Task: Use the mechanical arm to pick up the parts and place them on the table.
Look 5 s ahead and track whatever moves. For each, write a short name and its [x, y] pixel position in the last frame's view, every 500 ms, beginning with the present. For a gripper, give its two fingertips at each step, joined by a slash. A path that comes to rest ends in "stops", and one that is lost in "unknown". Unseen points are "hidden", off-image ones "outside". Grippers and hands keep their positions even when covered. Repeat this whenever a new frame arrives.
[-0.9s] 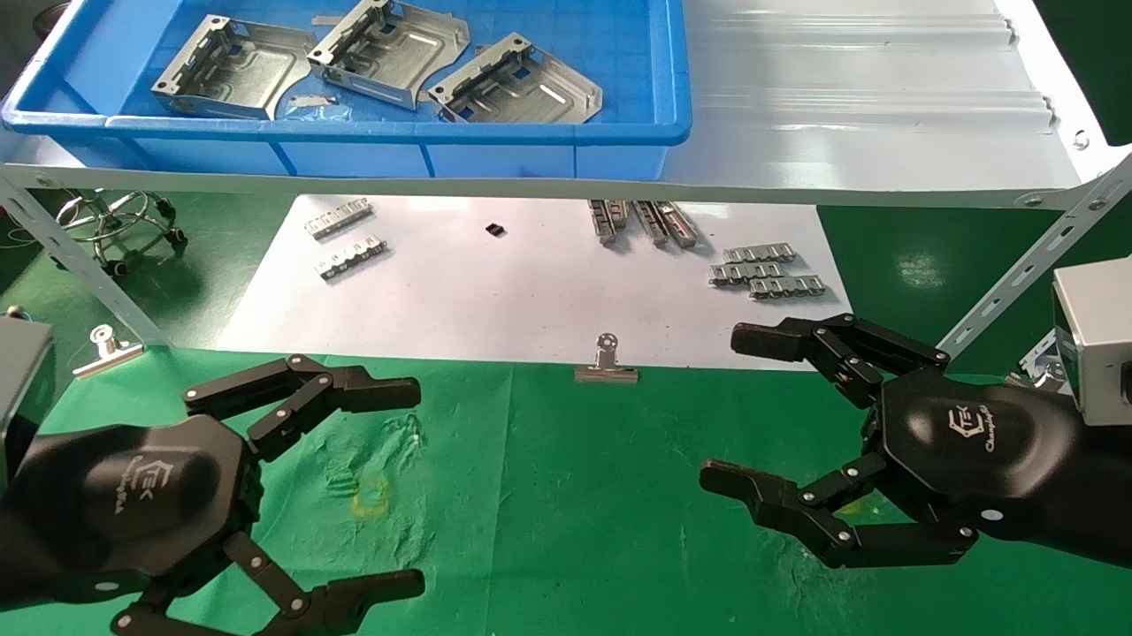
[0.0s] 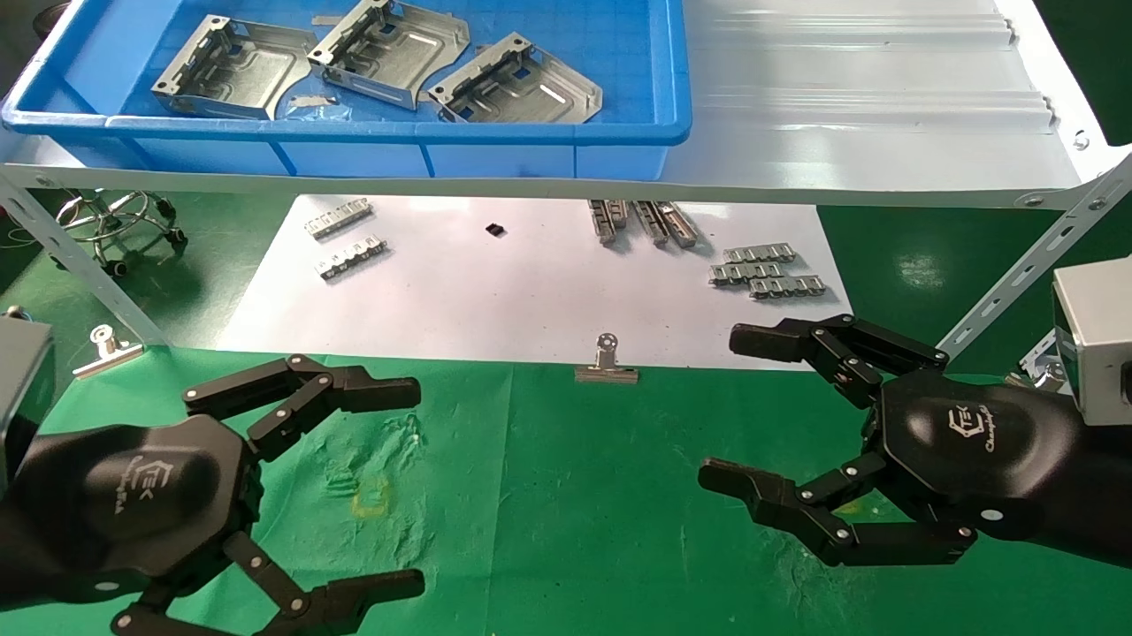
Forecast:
silver metal bracket: [518, 87] [518, 87] [518, 87] [518, 87] [518, 87] [518, 88] [518, 87] [514, 87] [512, 45] [502, 12] [435, 113]
robot's left gripper: [384, 583]/[388, 429] [441, 443]/[421, 322] [491, 191]/[442, 114] [503, 90]/[452, 29] [513, 122]/[469, 62] [508, 123]/[465, 67] [498, 114]/[465, 75] [487, 97]/[472, 81] [480, 46]/[472, 38] outside [406, 84]/[401, 68]
robot's right gripper: [660, 468]/[685, 340] [652, 453]/[674, 347] [644, 421]/[656, 368] [644, 400]/[647, 386] stops

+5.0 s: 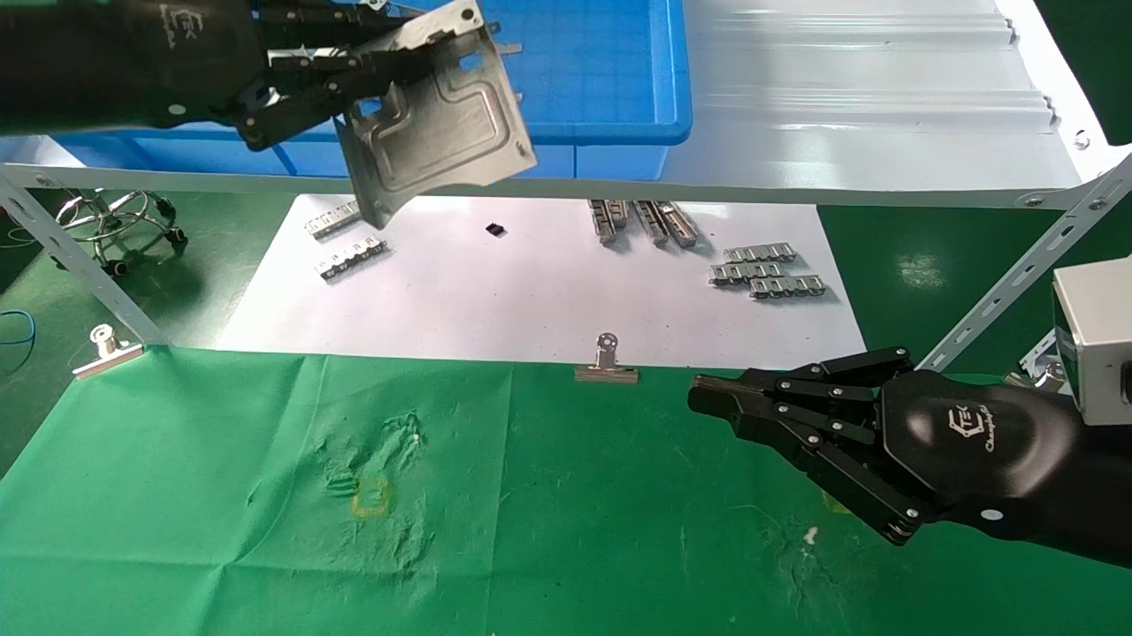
silver metal bracket: [435, 113] [405, 360] [390, 408] [375, 456] [363, 495] stops
robot's left gripper: [406, 84]/[401, 68] [392, 326]/[392, 309] [371, 466]/[373, 453] [363, 466]/[365, 454] [360, 464]/[362, 452] [371, 486]/[375, 451] [382, 526]/[390, 443] [394, 540]/[399, 429] [397, 553]/[401, 425] [387, 581]/[392, 433] [377, 605]/[385, 441]
robot's right gripper: [644, 396]/[646, 389] [644, 396]/[646, 389] [644, 396]/[646, 389] [644, 396]/[646, 389] [644, 396]/[646, 389] [644, 396]/[646, 389] [644, 396]/[646, 389] [643, 411]/[651, 376] [647, 440]/[666, 355] [657, 464]/[682, 342] [661, 470]/[686, 339]

